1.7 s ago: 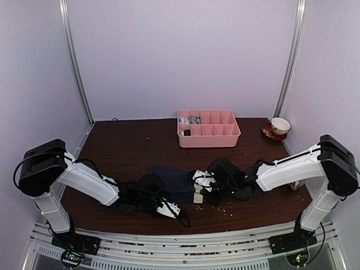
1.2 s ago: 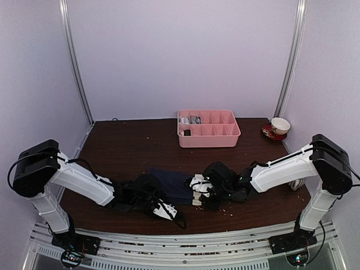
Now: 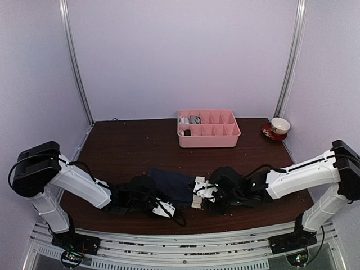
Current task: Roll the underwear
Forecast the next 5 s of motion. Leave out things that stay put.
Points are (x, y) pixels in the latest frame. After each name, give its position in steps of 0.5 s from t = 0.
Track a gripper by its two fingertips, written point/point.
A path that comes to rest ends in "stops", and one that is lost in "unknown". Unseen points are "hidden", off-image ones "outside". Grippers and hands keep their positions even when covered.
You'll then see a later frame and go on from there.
left gripper: (166, 206)/(171, 198) (161, 209)/(166, 200) (156, 210)/(162, 202) (154, 210)/(160, 202) (151, 212)/(158, 203) (152, 209)/(157, 203) (156, 203)/(160, 199) (158, 200)/(161, 196) (159, 197)/(162, 194) stops
right gripper: (200, 206)/(201, 201) (199, 212)/(200, 206) (199, 216)/(200, 210) (205, 202)/(200, 191) (186, 189)/(181, 180) (168, 186)/(166, 181) (170, 188)/(170, 183) (178, 191)/(178, 186) (186, 195)/(187, 190) (192, 200)/(193, 196) (193, 203)/(194, 199)

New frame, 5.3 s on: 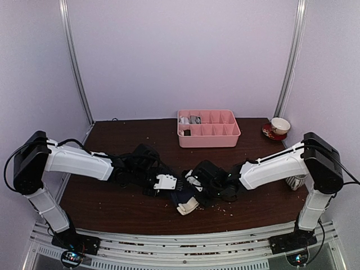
navy underwear with cream waistband: (176, 189) (178, 188) (179, 188) (179, 188) (179, 188) (179, 189) (178, 190) (178, 189) (180, 187) (182, 185) (183, 185)
left gripper: (161, 195)/(163, 192) (163, 194)/(165, 190) (162, 192)/(164, 189) (162, 192)/(164, 189) (162, 192)/(164, 189) (160, 190)/(162, 187) (159, 188)/(161, 184) (161, 189)/(164, 183) (165, 186)/(168, 179) (168, 178)/(170, 174) (169, 178)/(171, 174)
right gripper: (194, 199)/(195, 195) (207, 201)/(210, 197) (199, 225)/(201, 201) (182, 222)/(191, 198) (188, 218)/(194, 200) (189, 210)/(192, 201) (185, 207)/(188, 202) (187, 206)/(190, 202) (190, 203)/(193, 200) (192, 203)/(195, 200) (193, 202)/(196, 200)

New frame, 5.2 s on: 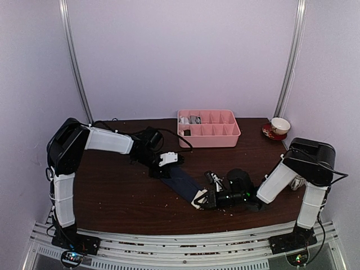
navy underwear with cream waistband: (183, 185) (183, 184) (183, 182) (183, 181) (184, 181) (186, 179) (186, 179) (186, 178) (186, 176) (185, 175) (184, 173)
left gripper: (169, 178)/(171, 174) (169, 177)/(171, 174) (169, 176)/(171, 173) (169, 176)/(171, 173) (169, 176)/(171, 173) (169, 175)/(171, 172) (170, 169)/(171, 166) (177, 177)/(179, 174) (180, 180)/(182, 177) (179, 179)/(182, 176) (179, 177)/(181, 174)
right gripper: (194, 202)/(196, 200) (195, 200)/(197, 197) (195, 198)/(198, 195) (197, 192)/(199, 189) (201, 190)/(203, 187) (207, 190)/(209, 186) (207, 189)/(209, 186) (206, 184)/(207, 180) (207, 180)/(209, 177) (207, 178)/(209, 175) (206, 177)/(207, 173)

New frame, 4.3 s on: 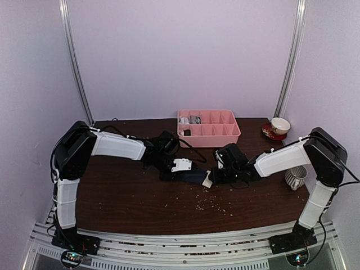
navy underwear with cream waistband: (186, 175) (185, 174) (184, 173) (183, 171) (182, 169) (181, 169) (179, 169) stops
left gripper: (179, 180)/(182, 177) (179, 178)/(181, 175) (179, 176)/(181, 173) (178, 174)/(180, 171) (176, 173)/(179, 170) (177, 170)/(180, 167) (175, 171)/(178, 167) (170, 173)/(172, 169) (163, 175)/(165, 172) (159, 175)/(161, 172) (161, 168)/(163, 165)
right gripper: (208, 179)/(210, 175) (207, 177)/(208, 174) (205, 176)/(207, 172) (204, 174)/(206, 170) (206, 170)/(207, 167) (202, 165)/(204, 162) (200, 164)/(201, 160) stops

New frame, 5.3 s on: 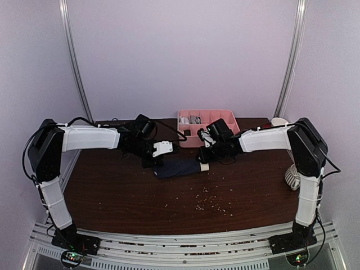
left gripper: (162, 166)/(164, 163) (160, 164)/(161, 160) (154, 161)/(155, 158) (160, 161)/(162, 158) (175, 163)/(177, 159) (184, 163)/(186, 160) (182, 165)/(184, 161) (180, 165)/(182, 161) (171, 166)/(172, 162) (155, 168)/(154, 163) (156, 170)/(155, 166)
right gripper: (196, 160)/(198, 156) (191, 155)/(192, 151) (194, 139)/(195, 135) (190, 148)/(192, 145) (188, 147)/(189, 143) (192, 149)/(194, 145) (193, 141)/(195, 138) (205, 123)/(212, 126) (214, 125)/(223, 133) (220, 144)/(229, 154) (227, 155)/(237, 168)

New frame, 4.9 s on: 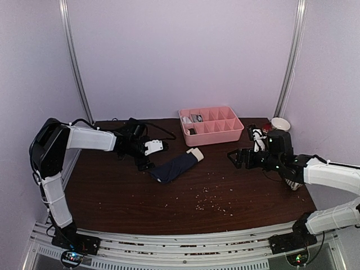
navy underwear with cream waistband: (177, 166) (180, 176) (182, 183) stops
left gripper: (155, 167)/(154, 163) (165, 190)/(166, 186) (175, 199)/(172, 194) (179, 185)/(177, 180) (183, 171)/(181, 167) (186, 159)/(185, 156) (183, 161)/(183, 155) (170, 163)/(177, 139) (162, 171)/(171, 143) (157, 185)/(164, 163) (152, 197)/(157, 180)
right gripper: (227, 155)/(237, 168) (224, 159)/(234, 171) (218, 165)/(229, 178) (214, 167)/(227, 180) (210, 169)/(225, 183) (207, 170)/(223, 185) (206, 171)/(222, 186) (202, 176)/(219, 191) (196, 187)/(210, 197) (188, 203)/(196, 202) (181, 217)/(183, 207)

